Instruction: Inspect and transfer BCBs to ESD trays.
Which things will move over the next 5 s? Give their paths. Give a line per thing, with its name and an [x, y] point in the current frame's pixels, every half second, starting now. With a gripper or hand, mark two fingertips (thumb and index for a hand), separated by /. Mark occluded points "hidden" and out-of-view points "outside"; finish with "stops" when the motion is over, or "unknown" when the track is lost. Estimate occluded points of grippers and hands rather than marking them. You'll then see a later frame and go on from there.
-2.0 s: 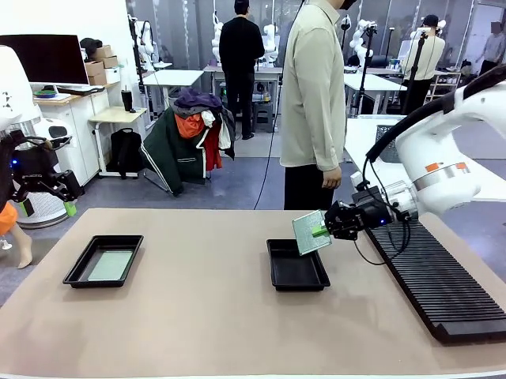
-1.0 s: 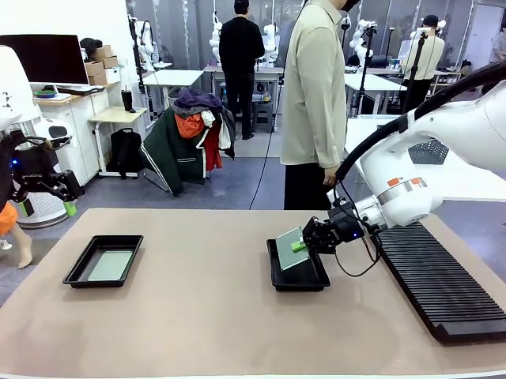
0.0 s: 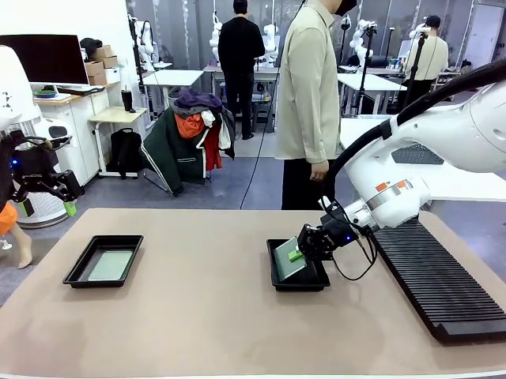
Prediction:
green circuit board: [289, 259] [290, 261] [291, 262] [294, 265] [295, 268] stops
human hand: [326, 178]/[319, 181] [325, 177]/[319, 180] [325, 177]/[319, 180] [330, 177]/[324, 180] [329, 180]/[323, 183] [329, 184]/[323, 187] [332, 187]/[326, 190] [332, 191]/[326, 194] [330, 194]/[323, 197] [333, 195]/[327, 198] [336, 197]/[330, 200]
robot's right gripper: [290, 259]/[290, 259] [290, 260]/[290, 260] [293, 263]/[288, 258] [304, 263]/[288, 250] [323, 250]/[295, 242] [347, 236]/[314, 233] [352, 232]/[319, 229] stops

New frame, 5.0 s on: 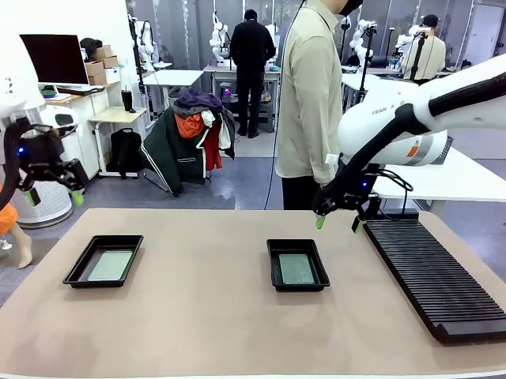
human hand: [336, 197]/[330, 200] [336, 196]/[330, 199] [335, 193]/[328, 196] [333, 187]/[326, 191] [331, 182]/[324, 185] [328, 178]/[321, 181] stops
robot's left gripper: [76, 207]/[38, 206] [119, 180]/[78, 180] [180, 186]/[139, 187] [231, 197]/[191, 201] [258, 212]/[221, 216] [270, 226]/[236, 227] [279, 238]/[246, 238] [285, 249]/[252, 248] [285, 255]/[253, 253] [282, 257]/[252, 257] [281, 260]/[255, 261]
robot's right gripper: [352, 231]/[319, 228] [369, 226]/[338, 213] [387, 226]/[360, 207] [404, 230]/[381, 210] stops

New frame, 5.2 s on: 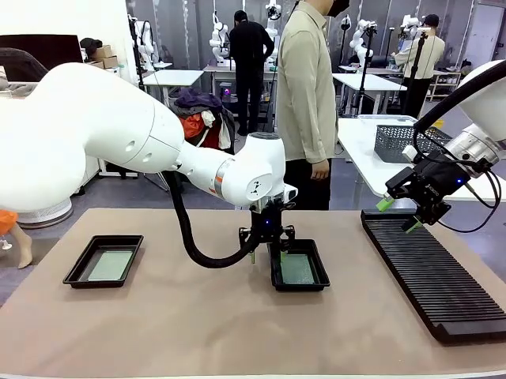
green circuit board: [296, 268] [296, 268] [296, 268] [295, 268] [294, 269] [291, 269] [290, 269] [290, 269] [274, 263] [246, 259] [214, 256]
black plastic tray: [297, 265] [297, 265] [297, 265] [296, 265] [295, 265] [292, 265] [290, 265] [291, 265] [274, 258] [244, 254] [211, 251]
human hand: [327, 176]/[320, 179] [326, 176]/[320, 179] [326, 176]/[319, 179] [326, 177]/[319, 180] [328, 179]/[322, 182] [334, 182]/[327, 186] [335, 187]/[329, 190] [334, 193]/[328, 196] [335, 189]/[329, 192] [337, 184]/[331, 187] [339, 179]/[333, 182]
robot's left gripper: [281, 261]/[256, 262] [279, 263]/[258, 264] [276, 264]/[263, 264] [273, 264]/[266, 264] [271, 264]/[270, 264] [270, 263]/[269, 263] [268, 263]/[267, 263] [268, 262]/[267, 262] [252, 255]/[251, 255] [230, 253]/[229, 254] [192, 249]/[191, 250]

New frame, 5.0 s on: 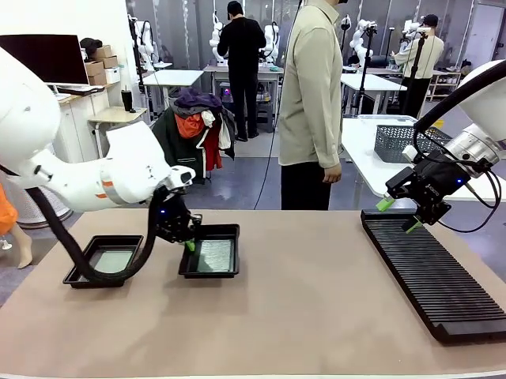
green circuit board: [214, 256] [187, 260] [182, 263] [176, 267] stops
black plastic tray: [211, 251] [183, 255] [178, 259] [173, 263] stops
human hand: [339, 179]/[333, 182] [334, 178]/[328, 182] [332, 177]/[326, 181] [330, 176]/[323, 180] [328, 176]/[322, 179] [329, 175]/[323, 179] [330, 175]/[324, 179] [330, 177]/[323, 181] [329, 179]/[323, 183] [333, 181]/[326, 185] [336, 182]/[330, 186]
robot's left gripper: [192, 249]/[191, 250] [164, 253]/[163, 253] [157, 256]/[156, 256] [154, 260]/[153, 260] [158, 260]/[150, 261] [162, 251]/[138, 253] [156, 229]/[121, 230] [148, 223]/[111, 222] stops

